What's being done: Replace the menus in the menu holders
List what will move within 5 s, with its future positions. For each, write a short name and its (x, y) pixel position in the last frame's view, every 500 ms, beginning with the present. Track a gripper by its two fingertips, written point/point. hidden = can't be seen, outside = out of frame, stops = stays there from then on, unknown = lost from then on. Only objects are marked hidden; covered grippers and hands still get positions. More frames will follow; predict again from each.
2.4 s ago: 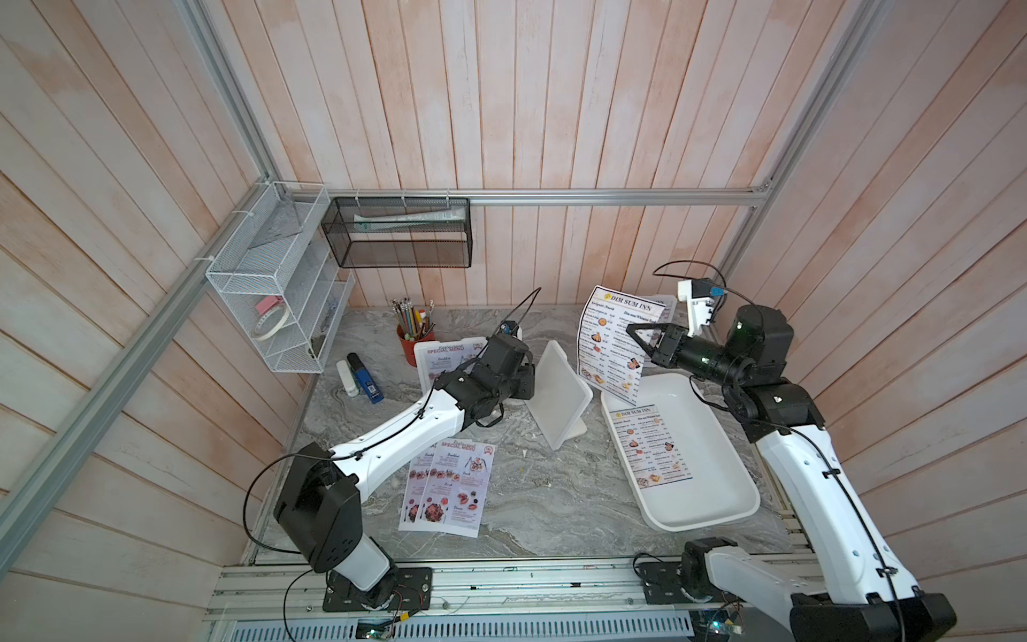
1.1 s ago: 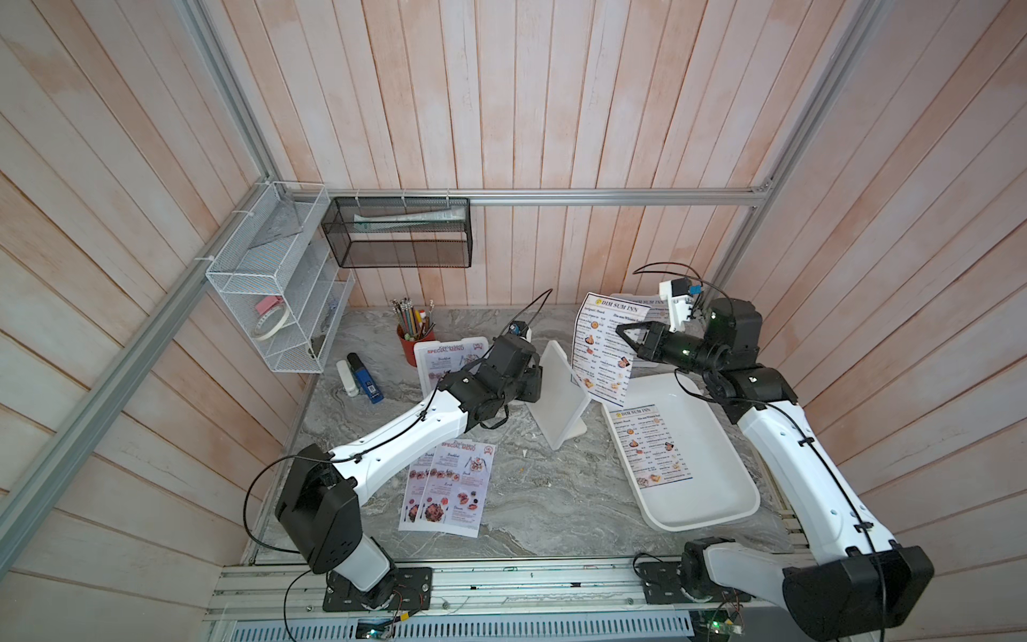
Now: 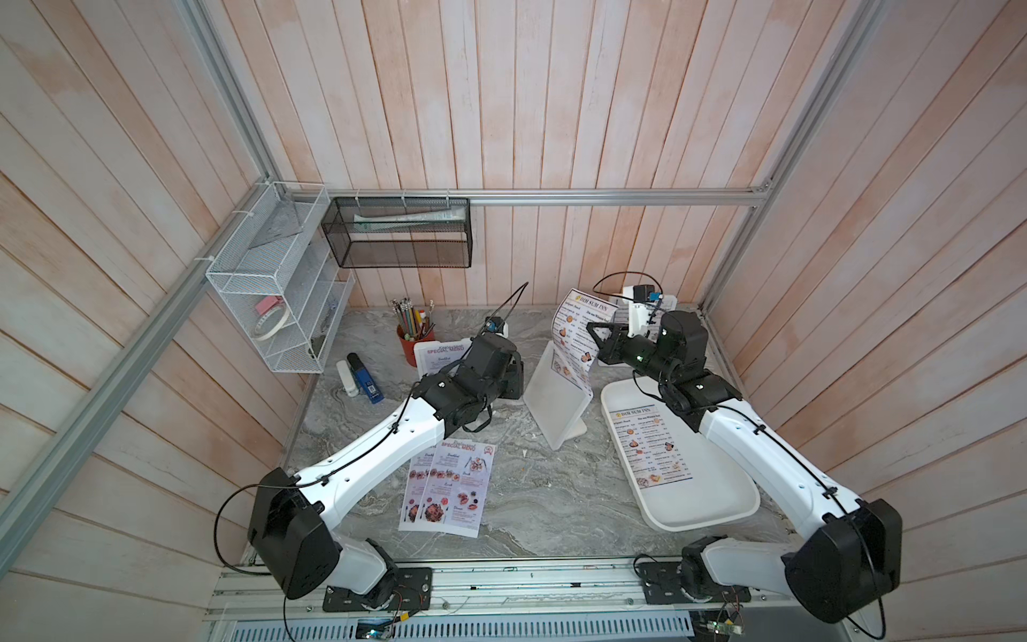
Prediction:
dim sum menu sheet: (579, 337) (581, 336) (584, 334) (583, 336) (582, 339) (581, 341) (582, 351) (577, 365) (574, 370) (571, 373) (569, 377)
robot's right gripper: (588, 325)/(588, 325) (590, 327)/(590, 327) (596, 328)/(596, 328) (595, 334)/(596, 334) (595, 332)/(595, 332) (594, 342)/(594, 342) (596, 346)/(597, 346) (583, 365)/(587, 365) (589, 354)/(600, 352) (610, 326)/(614, 327) (590, 329)/(594, 329)

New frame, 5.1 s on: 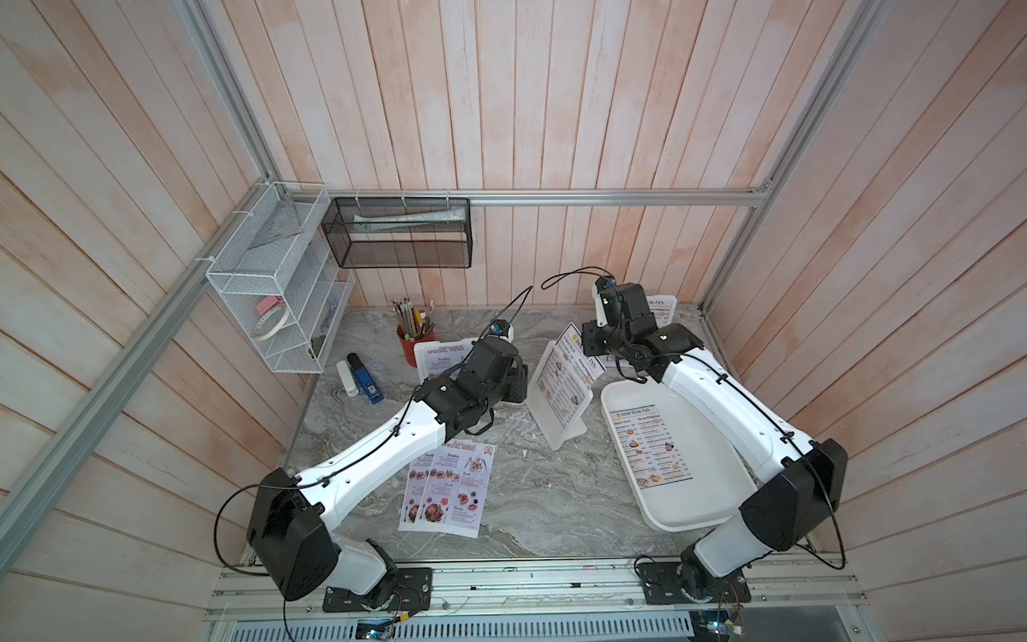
dim sum menu sheet: (568, 377) (565, 383) (561, 389) (558, 393) (555, 393) (562, 389) (568, 381) (570, 379) (567, 372) (563, 360) (558, 344)
clear acrylic menu holder: (558, 395) (558, 395) (558, 395) (558, 395) (555, 395) (562, 390) (568, 381) (570, 379) (567, 372) (563, 360) (558, 344)
robot's left gripper: (503, 369)/(527, 372) (503, 369)/(527, 372) (503, 369)/(527, 372) (501, 367)/(525, 370) (501, 367)/(525, 370) (500, 369)/(525, 372) (503, 369)/(527, 372) (501, 368)/(525, 371) (493, 368)/(518, 370) (485, 366)/(510, 367) (481, 364)/(506, 366)
robot's right gripper: (588, 331)/(593, 331) (576, 343)/(580, 343) (567, 353)/(571, 352) (574, 343)/(587, 342) (580, 396)/(599, 393) (583, 396)/(602, 393) (586, 377)/(607, 374) (578, 385)/(606, 384) (560, 389)/(588, 390) (553, 373)/(580, 376) (544, 359)/(570, 363)

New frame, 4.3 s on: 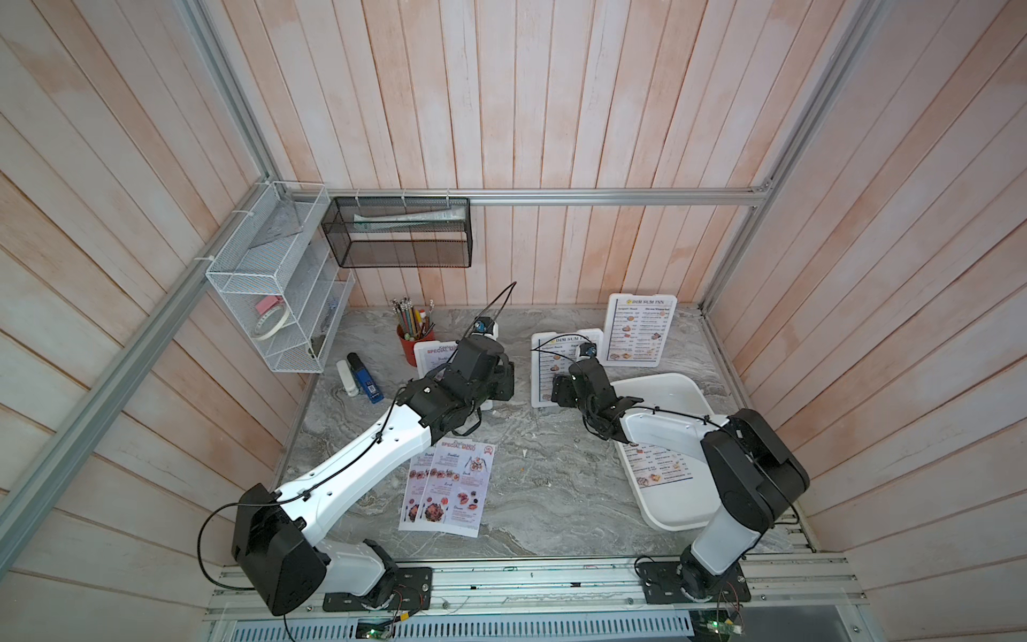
dim sum menu sheet: (565, 368) (559, 349) (556, 342) stops
clear acrylic menu holder: (565, 368) (559, 349) (556, 342) stops
clear acrylic menu holder: (454, 376) (454, 376) (454, 376) (454, 376) (454, 376) (455, 378) (456, 381) (459, 380) (468, 382) (490, 396) (511, 402)
pink special menu sheet: (454, 376) (454, 376) (454, 376) (454, 376) (454, 376) (455, 378) (456, 381) (459, 380) (468, 382) (490, 396) (511, 402)
robot's left gripper: (488, 367)/(513, 369) (483, 364)/(507, 366) (480, 367)/(504, 368) (459, 385)/(484, 385) (428, 425)/(452, 421) (431, 431)/(455, 427) (430, 431)/(455, 427) (430, 431)/(454, 426) (427, 427)/(451, 422) (431, 417)/(455, 412) (463, 409)/(486, 406)
robot's right gripper: (555, 379)/(583, 382) (548, 364)/(574, 367) (542, 358)/(567, 361) (527, 357)/(549, 353) (485, 382)/(501, 371) (469, 378)/(482, 367) (468, 391)/(478, 382) (471, 379)/(476, 375) (477, 382)/(480, 380) (505, 398)/(508, 395) (534, 413)/(539, 409)

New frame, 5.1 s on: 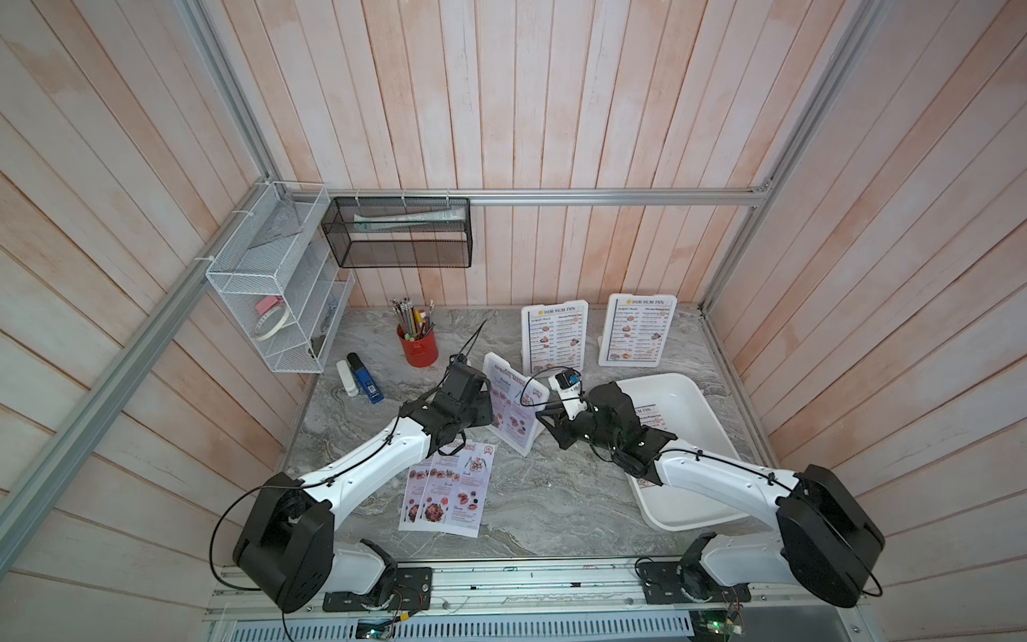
robot's left gripper: (467, 406)/(490, 403) (480, 392)/(501, 390) (454, 393)/(477, 389) (446, 396)/(469, 392) stops
robot's right gripper: (537, 414)/(543, 410) (543, 407)/(555, 399) (527, 353)/(532, 351) (521, 359)/(526, 356) (517, 367)/(521, 364) (516, 370)/(519, 368) (518, 367)/(520, 367) (517, 365)/(522, 364) (517, 371)/(519, 370) (517, 369)/(518, 368) (521, 362)/(521, 362)

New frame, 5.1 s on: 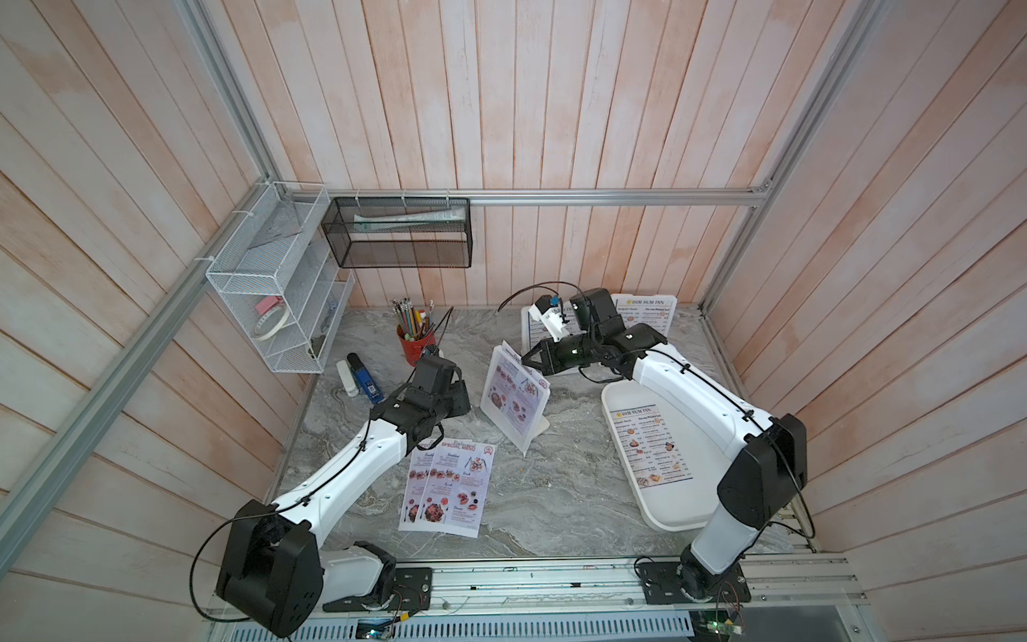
pink special menu sheet: (517, 392) (524, 341) (465, 401) (441, 449) (446, 477) (448, 488) stops
robot's left gripper: (442, 396)/(465, 391) (427, 369)/(452, 363) (369, 366)/(395, 354) (367, 368)/(393, 354) (381, 386)/(406, 374) (421, 384)/(448, 378) (521, 408)/(551, 416) (595, 454)/(626, 468) (596, 443)/(625, 450) (601, 441)/(628, 445) (612, 440)/(628, 441)
robot's right gripper: (522, 361)/(522, 361) (526, 313)/(527, 313) (441, 386)/(441, 386) (459, 422)/(459, 422) (453, 425)/(458, 421) (513, 354)/(524, 348) (634, 397)/(654, 407) (655, 421)/(678, 435) (639, 419)/(658, 431) (630, 425)/(646, 437) (628, 432)/(641, 444)

